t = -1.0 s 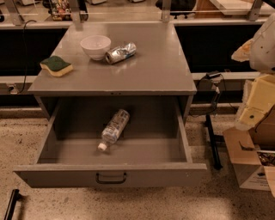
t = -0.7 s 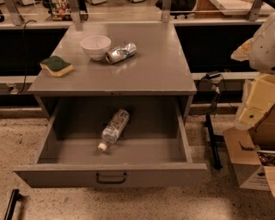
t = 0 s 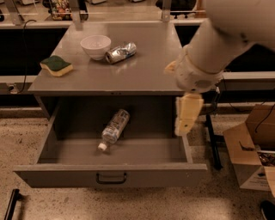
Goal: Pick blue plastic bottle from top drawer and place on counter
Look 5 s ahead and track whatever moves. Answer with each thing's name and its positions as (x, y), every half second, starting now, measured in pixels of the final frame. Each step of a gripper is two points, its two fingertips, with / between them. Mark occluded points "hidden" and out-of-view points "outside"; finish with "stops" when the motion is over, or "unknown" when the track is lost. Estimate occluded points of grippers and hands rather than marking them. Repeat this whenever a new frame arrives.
robot gripper with yellow fingers: (180, 134)/(165, 70) (176, 134)/(156, 73) (162, 142)/(127, 89) (159, 144)/(117, 99) (156, 147)/(106, 109) (153, 138)/(102, 112) (152, 131)/(103, 113) (144, 132)/(99, 116) (139, 136)/(98, 122) (133, 137)/(102, 126) (129, 135)/(105, 123)

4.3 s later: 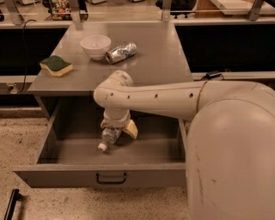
clear plastic bottle with white cap: (115, 128) (115, 127) (115, 125) (118, 120) (131, 113) (136, 95) (138, 81) (138, 69) (139, 56) (144, 60) (145, 63)
robot gripper with yellow fingers: (135, 138)/(101, 127) (130, 136)/(104, 124) (126, 134)/(107, 121) (124, 130)/(111, 115) (135, 127)/(129, 107) (138, 109)/(135, 90) (139, 95)/(138, 76) (139, 81)/(139, 64) (139, 68)/(139, 52) (142, 70)/(144, 55) (145, 71)/(148, 53)

